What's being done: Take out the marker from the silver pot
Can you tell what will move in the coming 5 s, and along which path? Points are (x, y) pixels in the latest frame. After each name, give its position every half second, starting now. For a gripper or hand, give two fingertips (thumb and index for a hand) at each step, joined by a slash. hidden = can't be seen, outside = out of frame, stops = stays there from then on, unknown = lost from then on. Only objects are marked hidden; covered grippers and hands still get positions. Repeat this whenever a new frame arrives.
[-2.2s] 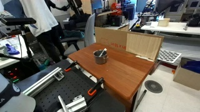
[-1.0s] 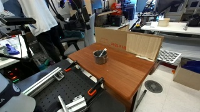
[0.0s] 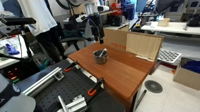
human hand: outside outside outside outside outside outside outside (17, 34)/(14, 35) outside outside (20, 11)/(17, 14)
gripper: (102, 43)/(97, 41) (104, 47)/(99, 44) (105, 51)/(100, 48) (106, 52)/(102, 50) (105, 51)/(104, 51) (105, 51)/(104, 51) (107, 52)/(103, 50) (108, 49)/(103, 46) (107, 51)/(102, 48) (106, 51)/(103, 49) (106, 51)/(104, 50)

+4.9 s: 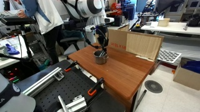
white marker with black cap: (101, 54) (101, 54) (96, 50) (91, 45) (87, 43) (88, 49) (90, 52) (92, 53) (93, 54) stops
gripper: (105, 51)/(104, 50) (106, 50)/(104, 50) (105, 39)/(103, 39) (95, 34)/(94, 33) (92, 40)/(90, 39) (94, 46)/(93, 45) (94, 50)/(93, 49) (98, 51)/(97, 51) (101, 52)/(98, 51) (102, 50)/(97, 49) (100, 42)/(96, 42)

